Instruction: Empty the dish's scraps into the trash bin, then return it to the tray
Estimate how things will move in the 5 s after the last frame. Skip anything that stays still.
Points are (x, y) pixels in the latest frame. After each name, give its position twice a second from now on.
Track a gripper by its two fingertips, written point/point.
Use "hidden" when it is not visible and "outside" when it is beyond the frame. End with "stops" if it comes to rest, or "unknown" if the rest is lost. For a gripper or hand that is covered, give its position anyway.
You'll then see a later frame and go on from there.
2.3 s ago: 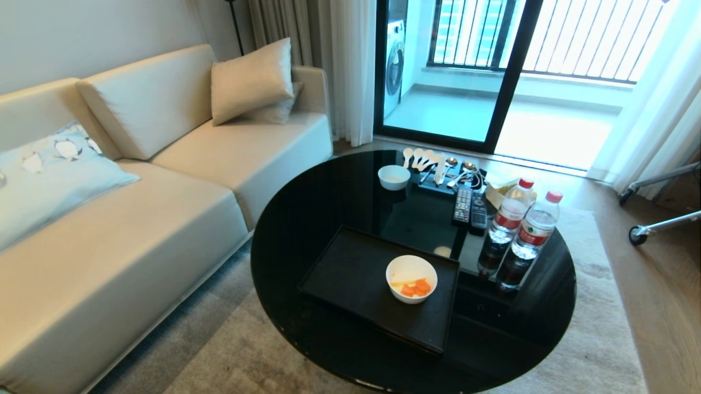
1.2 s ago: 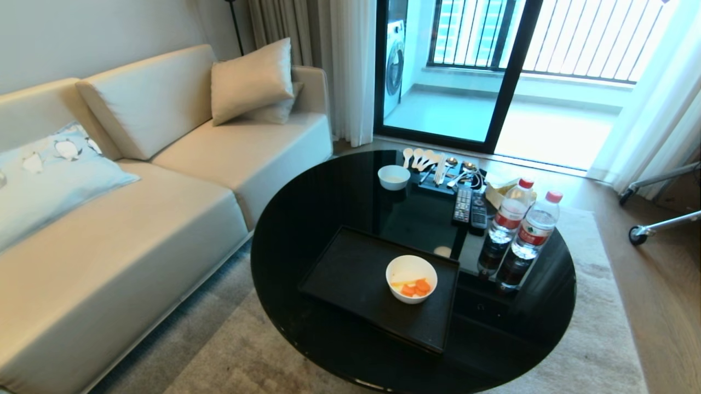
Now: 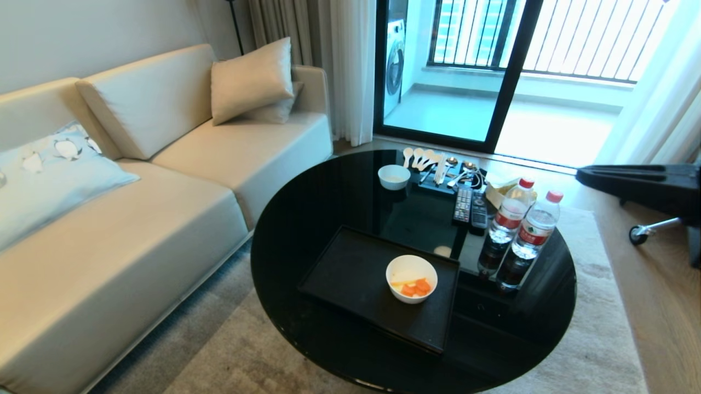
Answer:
robot's right gripper: (570, 173)/(571, 172) (459, 156)/(459, 155) (427, 221)/(428, 221) (419, 257)/(419, 257) (420, 251)/(444, 258) (421, 264)/(457, 274) (416, 268)/(455, 278) (415, 270)/(456, 278) (410, 268)/(451, 275) (408, 268)/(448, 275) (415, 272)/(439, 277)

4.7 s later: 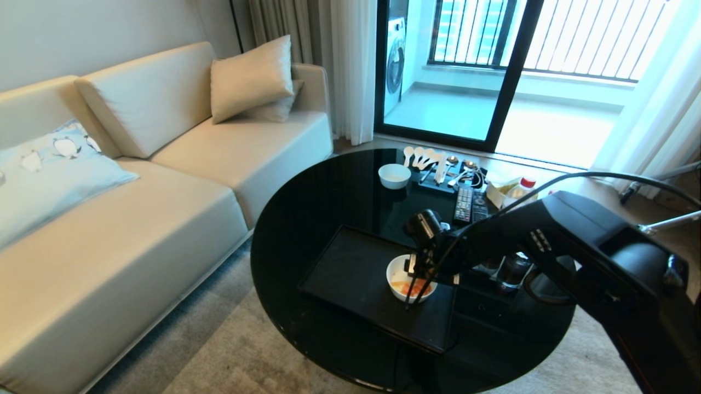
white bowl: (412, 279) (407, 273) (408, 272) (420, 270) (443, 264) (486, 267) (569, 306) (623, 357) (636, 367) (646, 379) (651, 383)
carrot slices and food scraps: (413, 288) (404, 281) (403, 278) (415, 276) (438, 271) (480, 273) (559, 313) (609, 366) (619, 377) (628, 388) (633, 391)
robot's right gripper: (409, 270)/(447, 277) (421, 275)/(434, 278) (427, 278)/(429, 278) (432, 273)/(434, 273) (450, 269)/(452, 269) (511, 268)/(513, 268) (604, 318)/(606, 319) (659, 374)/(662, 375) (671, 387)/(674, 388) outside outside

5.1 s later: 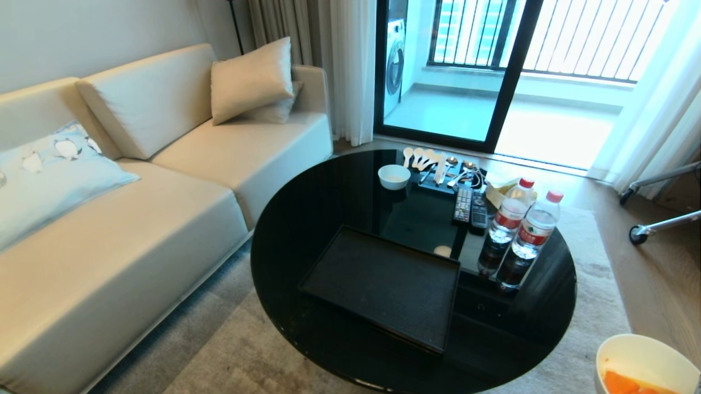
white bowl: (652, 383) (653, 389) (650, 392) (648, 392) (648, 390) (650, 390) (657, 393) (664, 393) (667, 393) (670, 393) (674, 393)

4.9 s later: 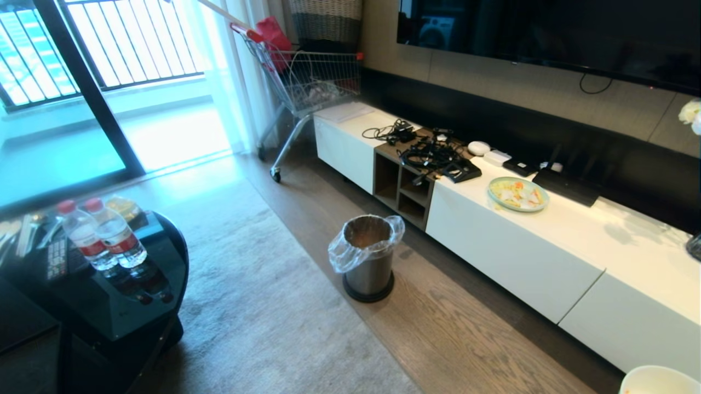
white bowl: (674, 393) (673, 393) (670, 393) (674, 393) (678, 393) (678, 393) (676, 393) (672, 393) (653, 382) (626, 345) (606, 314)
carrot slices and food scraps: hidden hidden hidden hidden hidden hidden hidden hidden (634, 390) (610, 355) (588, 324)
robot's right gripper: outside outside outside outside outside outside outside outside outside (655, 358)/(658, 359) (631, 324)/(633, 325)

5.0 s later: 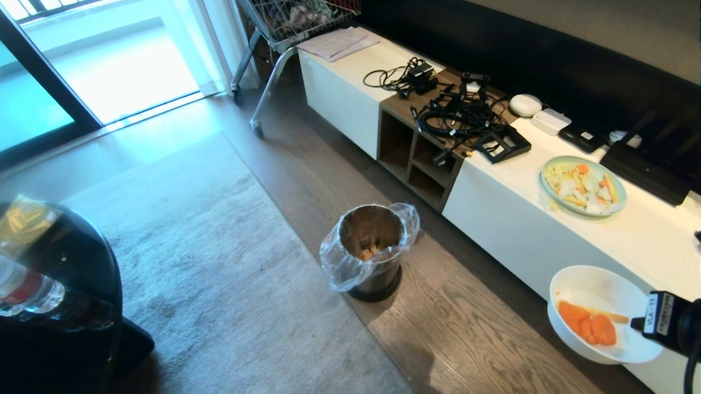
white bowl: (606, 314) (572, 284) (545, 258) (524, 234) (515, 221) (504, 201) (482, 167) (435, 150) (411, 141) (393, 124) (384, 123)
carrot slices and food scraps: (588, 324) (555, 293) (529, 268) (509, 244) (501, 231) (490, 211) (469, 179) (428, 159) (407, 146) (390, 130) (382, 132)
robot's right gripper: (631, 324)/(633, 325) (595, 291)/(598, 292) (568, 266)/(571, 267) (547, 243)/(549, 243) (535, 221)/(538, 221) (531, 207)/(533, 207) (506, 166)/(508, 166) (456, 141)/(458, 141) (430, 122)/(432, 120) (415, 97)/(417, 95) (403, 89)/(405, 86)

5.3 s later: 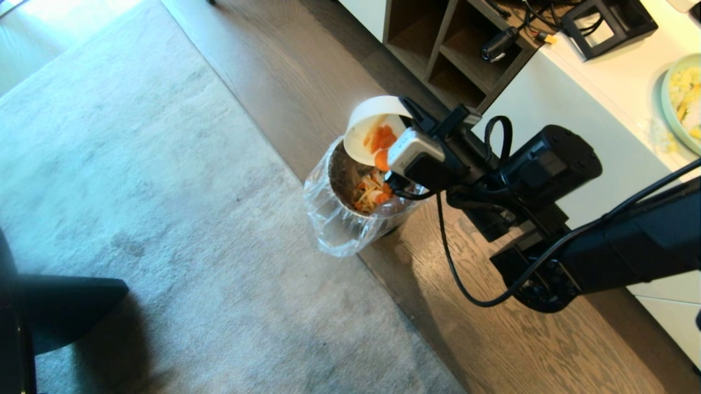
white bowl: (382, 131) (381, 118) (379, 111) (377, 99) (380, 82) (383, 65) (384, 60) (385, 62) (387, 63) (402, 60) (419, 56)
carrot slices and food scraps: (381, 143) (385, 135) (383, 128) (380, 117) (382, 103) (384, 89) (383, 110) (382, 149) (380, 187) stops
robot's right gripper: (397, 102)/(399, 100) (397, 89)/(398, 86) (392, 76)/(393, 74) (383, 75)/(384, 73) (399, 36)/(401, 33) (398, 31)/(400, 28) (392, 14)/(395, 11) (402, 19)/(404, 15) (403, 18)/(406, 14) (405, 31)/(408, 28) (445, 16)/(448, 13)

